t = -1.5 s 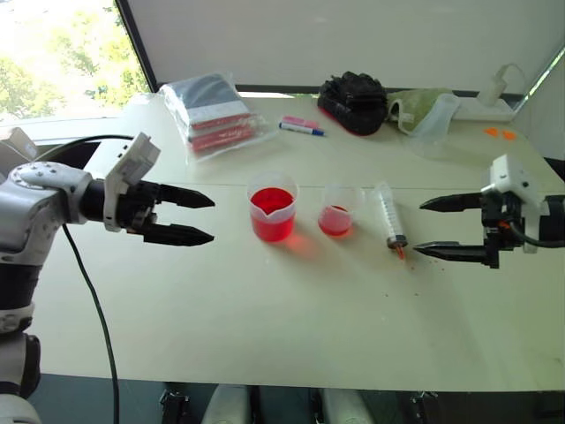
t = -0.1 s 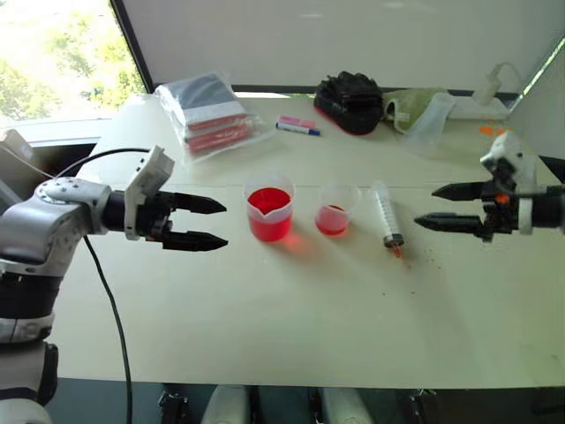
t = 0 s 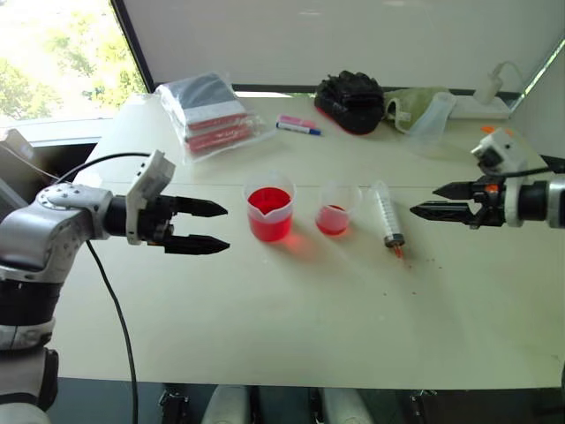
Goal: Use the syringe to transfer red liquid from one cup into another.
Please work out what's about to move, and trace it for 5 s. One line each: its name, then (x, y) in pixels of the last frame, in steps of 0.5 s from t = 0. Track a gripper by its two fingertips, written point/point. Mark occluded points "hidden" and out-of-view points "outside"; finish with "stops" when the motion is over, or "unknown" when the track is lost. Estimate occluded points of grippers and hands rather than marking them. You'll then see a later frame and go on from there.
clear syringe with orange tip: (389, 219) (389, 219) (389, 219) (389, 219) (402, 190) (370, 117) (293, 83) (256, 134) (252, 158) (251, 169) (251, 172)
left gripper: (229, 212)/(230, 246) (239, 207)/(243, 243) (250, 201)/(256, 241) (257, 196)/(264, 237) (249, 179)/(258, 218) (240, 146)/(249, 184) (227, 121)/(236, 156) (215, 115)/(224, 151) (216, 109)/(225, 145) (224, 113)/(234, 147) (234, 126)/(247, 153)
right gripper: (409, 209)/(432, 193) (393, 211)/(414, 196) (378, 213)/(396, 200) (367, 214)/(380, 204) (382, 186)/(397, 178) (349, 114)/(373, 107) (269, 83)/(302, 72) (235, 136)/(265, 123) (234, 160)/(260, 145) (235, 170)/(260, 157) (234, 174)/(259, 160)

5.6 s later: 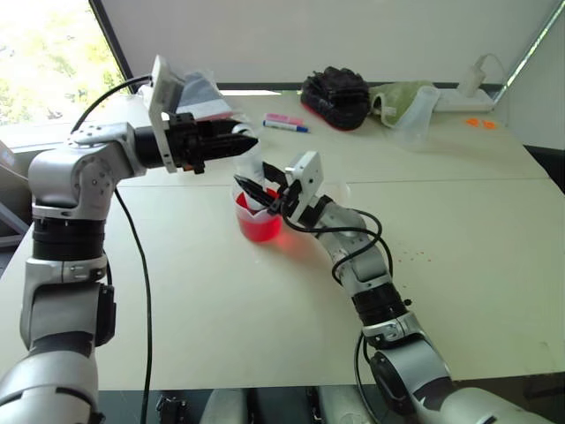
clear syringe with orange tip: (250, 172) (250, 172) (251, 167) (253, 163) (253, 163) (248, 166) (244, 169) (250, 156) (265, 130) (283, 108) (306, 98)
left gripper: (244, 124)/(259, 140) (248, 129)/(256, 135) (250, 121)/(258, 127) (252, 113)/(260, 119) (252, 109)/(260, 114) (251, 103)/(262, 116) (250, 94)/(263, 115) (239, 84)/(256, 109) (223, 92)/(243, 114) (227, 100)/(245, 121) (242, 97)/(259, 118)
right gripper: (233, 176)/(259, 161) (233, 176)/(259, 161) (235, 172)/(260, 157) (236, 170)/(262, 156) (238, 173)/(264, 160) (233, 180)/(259, 165) (229, 184)/(254, 169) (234, 170)/(260, 157) (246, 143)/(275, 133) (262, 122)/(293, 116) (284, 114)/(316, 110)

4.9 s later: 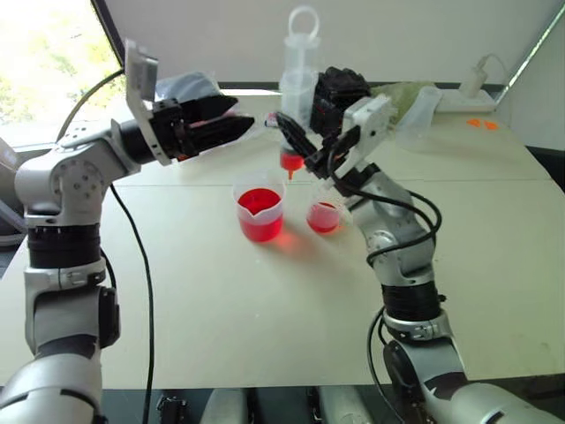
clear syringe with orange tip: (297, 95) (342, 108) (345, 120) (341, 125) (337, 129) (338, 131) (335, 135) (335, 136) (336, 139) (342, 142) (353, 138)
left gripper: (238, 100)/(255, 120) (258, 87)/(275, 108) (302, 55)/(320, 75) (341, 43)/(355, 58) (367, 53)/(375, 61) (367, 57)/(373, 63) (366, 65)/(372, 70) (365, 72)/(371, 77) (363, 80)/(369, 87) (361, 89)/(367, 96) (363, 94)/(370, 100)
right gripper: (275, 112)/(307, 109) (320, 121)/(353, 116) (323, 130)/(356, 125) (319, 135)/(352, 129) (316, 139)/(348, 132) (316, 139)/(348, 134) (314, 140)/(346, 134) (314, 139)/(346, 131) (315, 138)/(348, 130) (321, 139)/(354, 131) (332, 139)/(365, 130)

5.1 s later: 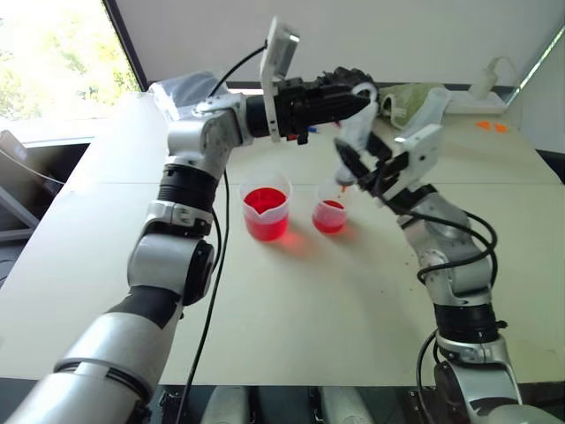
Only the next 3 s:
clear syringe with orange tip: (355, 138) (388, 121) (380, 113) (399, 160) (415, 213) (405, 229) (400, 231)
left gripper: (364, 95)/(371, 101) (365, 105)/(373, 112) (340, 95)/(349, 106) (300, 128)/(308, 146) (263, 166)/(270, 190) (254, 176)/(261, 199) (243, 189)/(250, 213)
right gripper: (334, 139)/(367, 130) (365, 118)/(400, 114) (357, 111)/(395, 107) (377, 156)/(404, 150) (393, 204)/(410, 197) (386, 217)/(404, 209) (388, 218)/(405, 197)

